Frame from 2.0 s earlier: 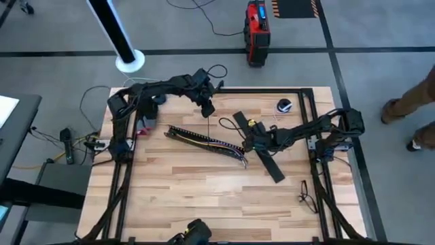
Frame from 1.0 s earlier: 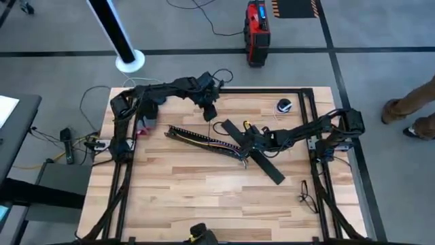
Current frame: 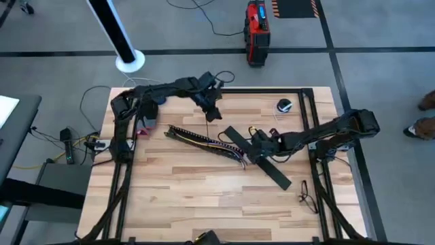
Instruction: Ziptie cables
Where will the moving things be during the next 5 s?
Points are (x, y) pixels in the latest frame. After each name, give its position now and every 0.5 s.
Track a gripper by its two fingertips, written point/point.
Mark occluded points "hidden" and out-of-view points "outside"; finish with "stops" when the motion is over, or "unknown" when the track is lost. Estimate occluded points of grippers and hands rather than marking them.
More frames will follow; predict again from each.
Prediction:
left gripper: (209, 122)/(221, 119) (211, 130)/(222, 130) (215, 134)/(224, 130) (219, 137)/(228, 131) (220, 138)/(229, 131) stops
right gripper: (250, 162)/(252, 154) (252, 166)/(254, 157) (254, 167)/(256, 159) (254, 168)/(256, 160) (255, 169)/(257, 161) (256, 171)/(258, 163) (261, 177)/(264, 169) (271, 190)/(275, 180) (282, 199)/(287, 186) stops

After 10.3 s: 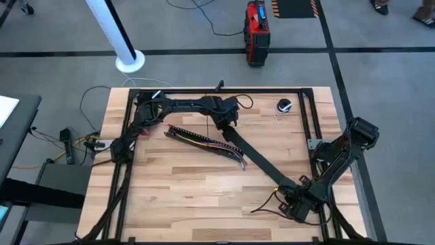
flat black duct cover strip: (258, 159) (258, 160) (260, 163) (204, 120) (204, 120) (205, 121) (208, 126) (212, 129) (213, 131) stops
black slotted cable duct with coloured wires: (206, 144) (205, 144) (205, 145) (207, 161) stops
thin black zip tie: (207, 124) (207, 124) (207, 125) (217, 139) (212, 139) (208, 140) (209, 141) stops
left gripper: (227, 142)/(235, 135) (227, 144)/(235, 137) (230, 152)/(236, 148) (226, 149)/(236, 147) (214, 142)/(223, 139) (202, 135)/(209, 131) (198, 139)/(207, 134) (202, 139)/(210, 135) stops
right gripper: (284, 200)/(292, 189) (285, 201)/(293, 191) (281, 198)/(289, 186) (281, 198)/(289, 186) (266, 185)/(270, 176) (250, 173)/(251, 165) (239, 155)/(241, 146) (242, 151)/(245, 143) (236, 154)/(240, 144) (232, 159)/(236, 148) (232, 159)/(236, 148)

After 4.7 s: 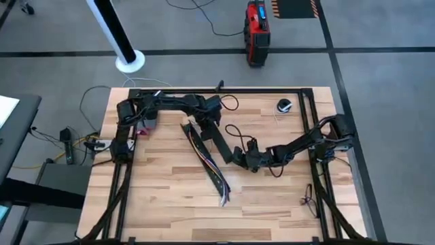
flat black duct cover strip: (214, 133) (214, 133) (217, 135) (218, 136) (219, 136) (217, 133) (217, 130) (220, 129) (223, 128) (227, 132) (231, 137)
left gripper: (203, 140)/(211, 136) (203, 140)/(211, 136) (204, 143)/(212, 139) (205, 144)/(213, 140) (205, 144)/(213, 140) (205, 143)/(213, 139) (205, 141)/(213, 137) (204, 139)/(212, 135) (203, 136)/(211, 133) (193, 130)/(203, 127) (183, 123)/(194, 121)
right gripper: (232, 160)/(236, 148) (232, 158)/(236, 147) (238, 156)/(241, 145) (241, 158)/(244, 148) (240, 160)/(244, 150) (241, 155)/(245, 146) (242, 153)/(246, 144) (243, 157)/(246, 146) (245, 161)/(247, 148) (255, 169)/(254, 152) (266, 177)/(260, 156)

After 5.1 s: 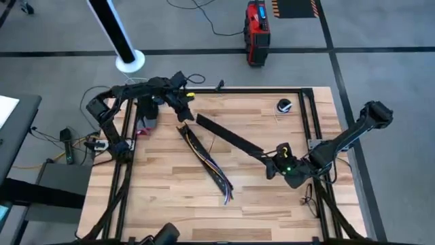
left gripper: (181, 122)/(192, 120) (184, 125)/(195, 120) (185, 127)/(197, 121) (186, 129)/(199, 124) (187, 126)/(199, 120) (188, 123)/(200, 117) (189, 122)/(201, 115) (191, 122)/(202, 113) (190, 122)/(201, 114) (187, 127)/(196, 122) (187, 130)/(194, 126)

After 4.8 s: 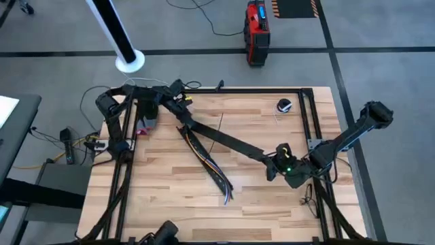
flat black duct cover strip: (228, 142) (229, 146) (229, 146) (228, 147) (234, 145) (242, 140) (251, 135) (251, 134) (251, 131) (252, 134) (252, 136)
left gripper: (187, 128)/(194, 125) (186, 132)/(193, 128) (186, 130)/(194, 127) (186, 128)/(194, 126) (189, 128)/(199, 126) (193, 128)/(207, 127) (197, 129)/(214, 127) stops
right gripper: (269, 180)/(262, 159) (272, 184)/(264, 162) (278, 190)/(267, 171) (284, 197)/(270, 180) (275, 187)/(262, 172) (255, 168)/(248, 155) (236, 148)/(235, 137) (230, 146)/(229, 134) (225, 142)/(224, 130) stops

